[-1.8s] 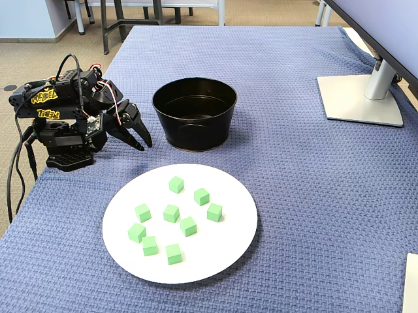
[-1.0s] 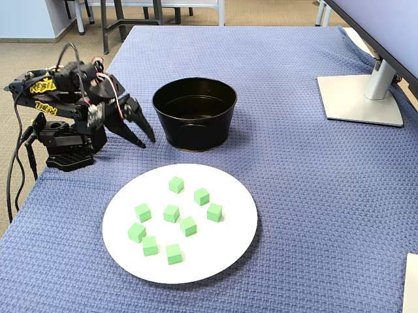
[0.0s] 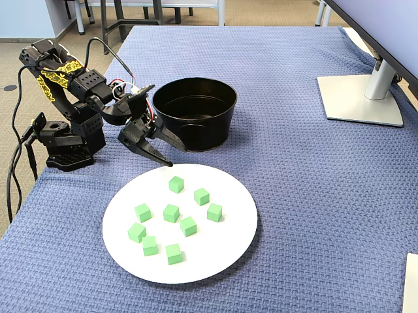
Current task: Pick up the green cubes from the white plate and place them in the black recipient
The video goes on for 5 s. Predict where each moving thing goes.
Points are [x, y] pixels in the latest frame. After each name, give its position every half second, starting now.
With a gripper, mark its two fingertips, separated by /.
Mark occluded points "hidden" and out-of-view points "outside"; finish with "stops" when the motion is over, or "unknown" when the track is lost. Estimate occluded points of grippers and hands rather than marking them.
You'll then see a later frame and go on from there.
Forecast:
green cube: [176, 185] [176, 185] [177, 176] [175, 154] [169, 89] [193, 89] [192, 107] [191, 122] stops
gripper: [176, 166]/[184, 158] [178, 185]/[185, 177] [179, 190]/[181, 188] [177, 162]/[178, 160] [170, 95]/[171, 93] [192, 88]/[194, 86] [183, 99]/[188, 91] [188, 153]/[195, 146] [193, 178]/[204, 173] [196, 198]/[207, 194] [192, 203]/[203, 195]

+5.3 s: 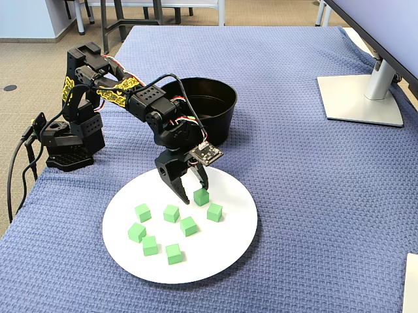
green cube: [202, 196] [200, 198] [191, 154] [182, 110] [199, 114] [216, 119] stops
gripper: [192, 205]/[203, 197] [197, 210]/[205, 204] [200, 202]/[202, 200] [182, 118]/[184, 116] [191, 92]/[201, 82] [192, 118]/[194, 117] [148, 182]/[148, 182] [138, 207]/[154, 197] [131, 213]/[147, 203] [134, 221]/[146, 212] [137, 225]/[147, 219]

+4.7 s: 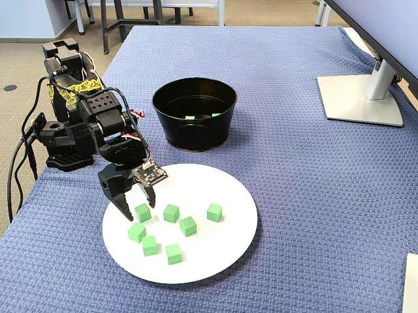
green cube: [143, 213] [141, 214] [139, 215] [139, 215] [139, 215] [141, 213] [156, 162] [184, 124] [201, 120] hidden hidden
gripper: [135, 223]/[146, 216] [137, 226]/[146, 221] [136, 227]/[143, 222] [136, 228]/[146, 223] [135, 224]/[143, 220] [135, 224]/[137, 223] [149, 176]/[151, 175] [184, 97]/[186, 96] [194, 98]/[212, 85] [161, 169]/[178, 158] [154, 187]/[167, 185]

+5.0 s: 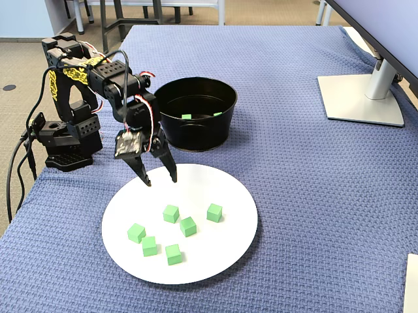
green cube: [171, 213] [171, 213] [171, 213] [168, 213] [163, 213] [161, 198] [177, 142] hidden hidden hidden hidden
gripper: [154, 187]/[167, 185] [163, 195]/[175, 196] [166, 203]/[177, 204] [159, 213]/[170, 215] [159, 215]/[166, 217] [159, 212]/[161, 213] [175, 136]/[177, 135] [187, 95]/[189, 94] [188, 109]/[205, 100] [150, 200]/[170, 191] [126, 207]/[141, 197]

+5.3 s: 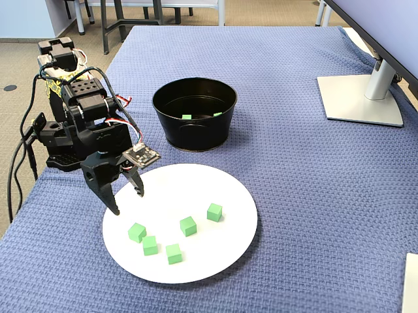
green cube: [137, 233] [137, 233] [137, 233] [137, 233] [135, 236] [134, 239] [132, 230] [145, 185] [163, 125] [167, 89] hidden
gripper: [121, 216]/[136, 206] [122, 220]/[135, 208] [125, 233]/[139, 218] [124, 244]/[139, 230] [127, 249]/[139, 237] [130, 250]/[135, 245] [130, 251]/[132, 249] [139, 211]/[142, 210] [162, 124]/[164, 123] [164, 88]/[174, 80] [175, 93]/[185, 85]

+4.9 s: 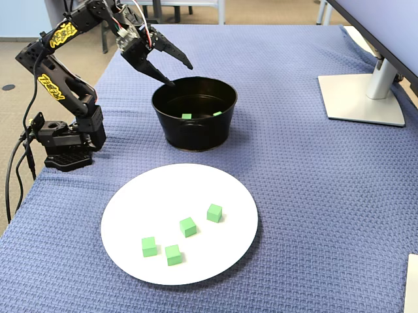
green cube: [188, 226] [188, 226] [188, 226] [188, 226] [188, 226] [188, 226] [187, 227] [184, 228] [178, 209] [174, 112] [177, 72]
gripper: [178, 86]/[187, 77] [162, 176]/[175, 170] [166, 208]/[183, 204] [183, 221]/[198, 212] [186, 232]/[200, 222] [181, 237]/[194, 228] [179, 240]/[192, 232] [179, 241]/[184, 238] [176, 231]/[179, 230] [173, 124]/[175, 123] [178, 77]/[180, 76]

